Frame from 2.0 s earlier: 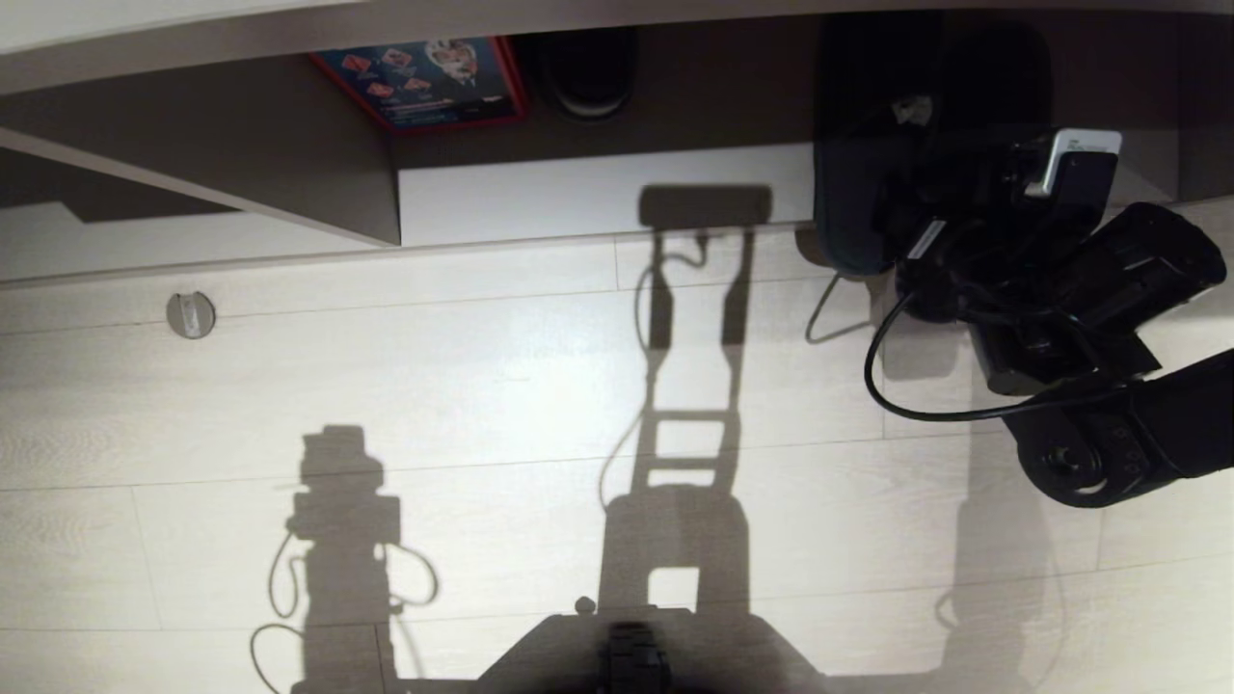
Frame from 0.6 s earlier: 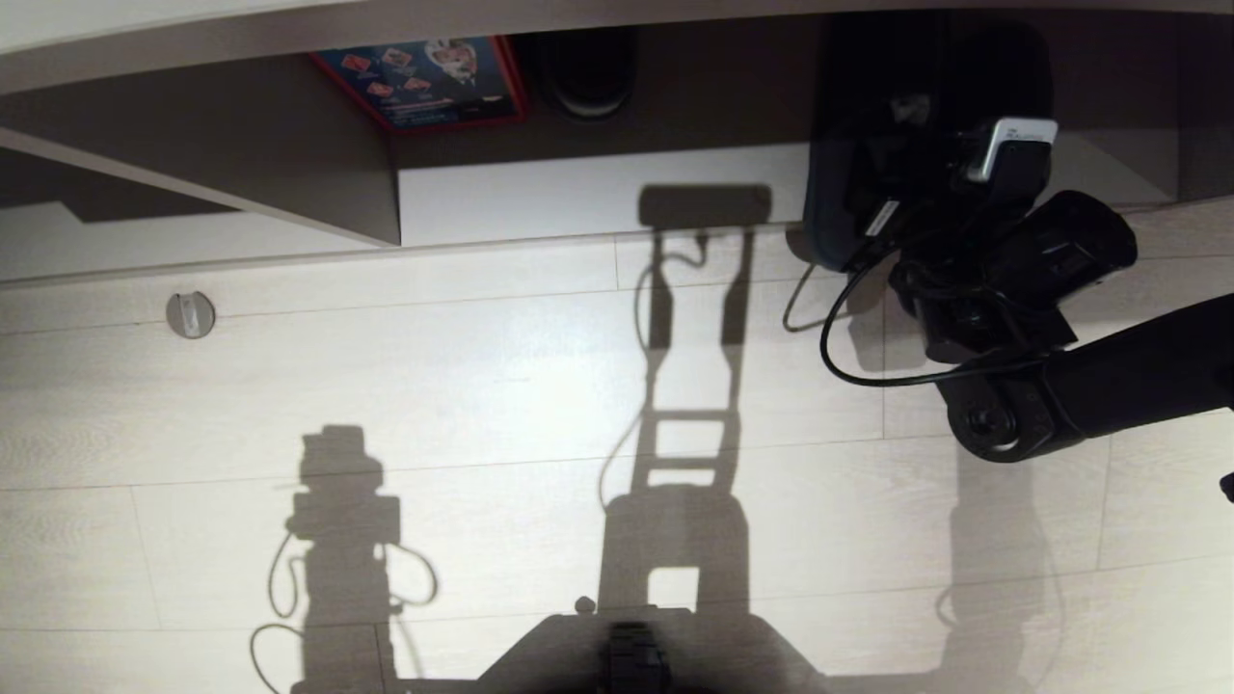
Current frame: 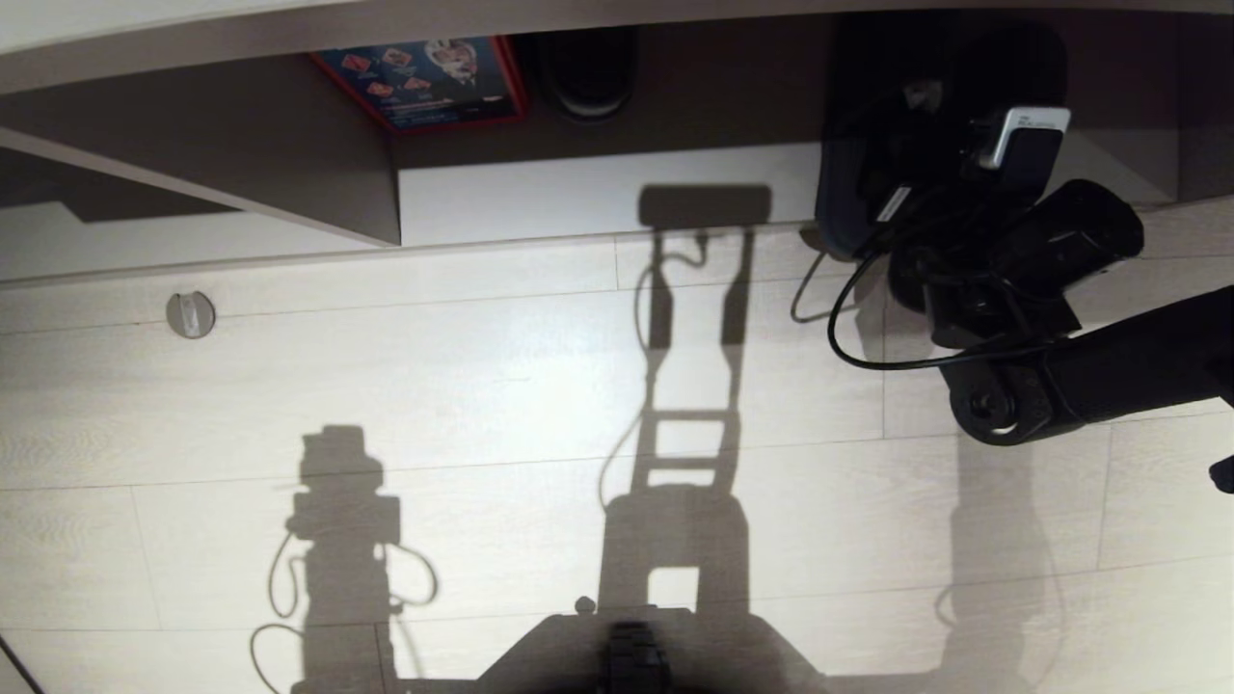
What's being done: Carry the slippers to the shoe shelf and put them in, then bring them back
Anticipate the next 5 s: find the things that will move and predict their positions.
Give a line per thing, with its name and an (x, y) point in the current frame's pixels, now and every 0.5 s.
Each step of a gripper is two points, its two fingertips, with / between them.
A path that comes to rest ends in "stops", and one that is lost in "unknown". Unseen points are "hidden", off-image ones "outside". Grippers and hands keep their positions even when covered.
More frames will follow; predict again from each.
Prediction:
pair of dark slippers: (937, 129) (943, 128) (955, 122) (949, 125) (961, 106) (954, 111) (963, 125) (992, 155) (1032, 194) (1078, 242) (1125, 313)
robot's right gripper: (879, 140)/(989, 147) (885, 134)/(996, 142) (907, 138)/(971, 142) (937, 142)/(940, 142) (959, 125)/(962, 125) (972, 116)/(975, 116) (959, 132)/(962, 132) (989, 158)/(993, 158) (1025, 190)/(1029, 191) (1069, 233)/(1073, 233) (1120, 288)/(1125, 288)

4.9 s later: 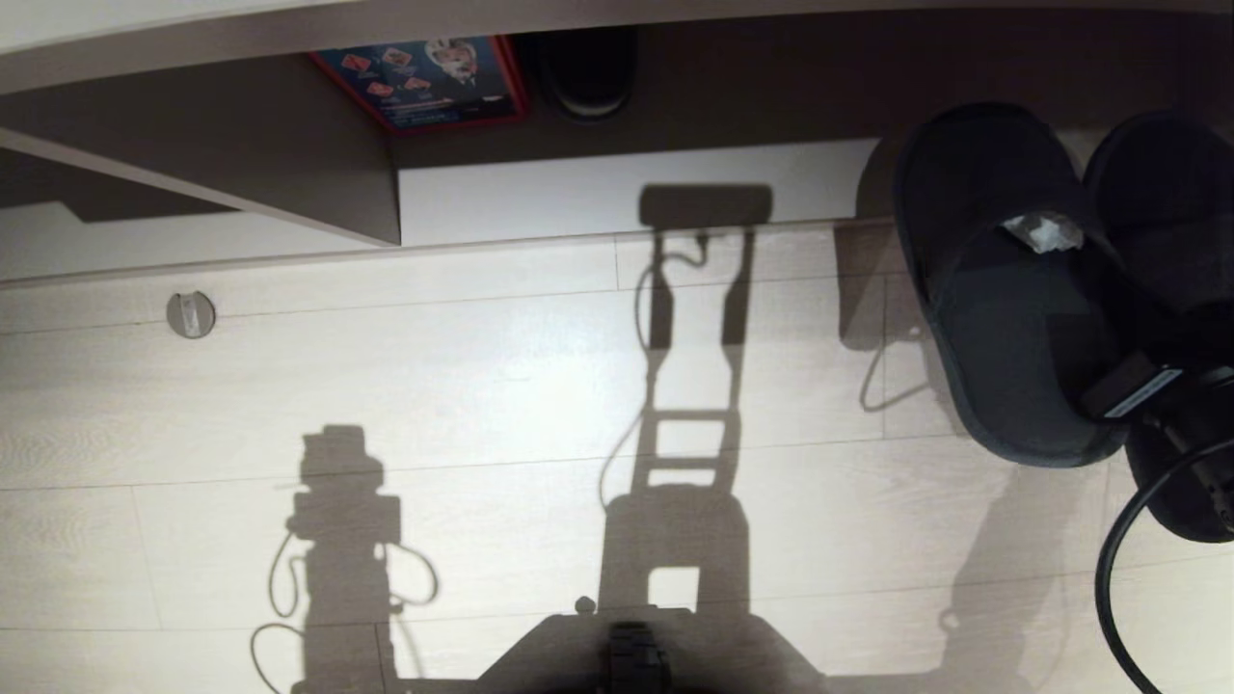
pair of dark slippers: (1118, 305) (1170, 367) (1199, 435) (1217, 497) (1211, 548) (1206, 590) (1200, 629) (1180, 656) (1162, 670) stops
robot's right gripper: (1112, 283)/(1116, 283) (1171, 342)/(1175, 342) (1188, 406)/(1193, 406) outside outside outside outside outside outside outside outside

